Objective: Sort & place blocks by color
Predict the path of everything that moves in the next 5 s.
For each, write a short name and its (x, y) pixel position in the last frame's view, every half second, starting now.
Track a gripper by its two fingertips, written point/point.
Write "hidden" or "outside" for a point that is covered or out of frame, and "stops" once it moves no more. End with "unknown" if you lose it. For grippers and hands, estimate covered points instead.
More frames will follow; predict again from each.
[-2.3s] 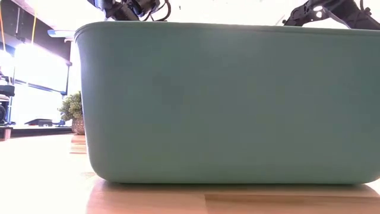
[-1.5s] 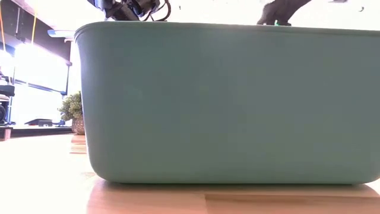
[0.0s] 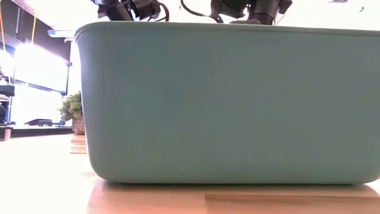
large red block: hidden hidden hidden hidden hidden hidden hidden hidden (272, 6) (252, 14) hidden
right gripper: outside outside outside outside outside outside outside outside (269, 4)/(279, 14) (259, 35)/(267, 44) (277, 68)/(278, 74)

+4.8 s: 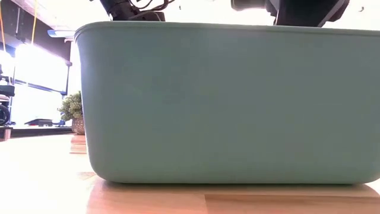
yellow block: hidden hidden hidden hidden hidden hidden hidden hidden hidden (30, 128) (72, 106)
left gripper: outside outside outside (65, 49)/(71, 48) (24, 71)/(29, 70) (4, 94)/(6, 91) (0, 110)/(0, 106) (0, 128)/(0, 125) (0, 139)/(0, 136) (31, 127)/(33, 123) (78, 107)/(82, 102)

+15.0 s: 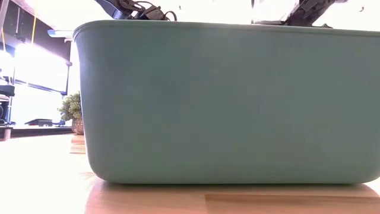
right gripper: outside outside (249, 0)/(254, 11) (270, 29)/(269, 36) (295, 64)/(287, 68) (325, 63)/(311, 66) outside outside outside outside outside

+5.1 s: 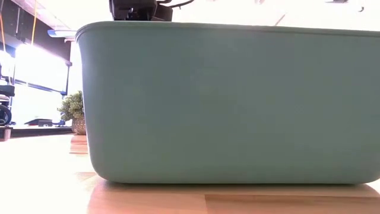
right gripper: outside outside outside outside (282, 47)/(275, 50) (300, 62)/(294, 65) outside outside outside outside outside

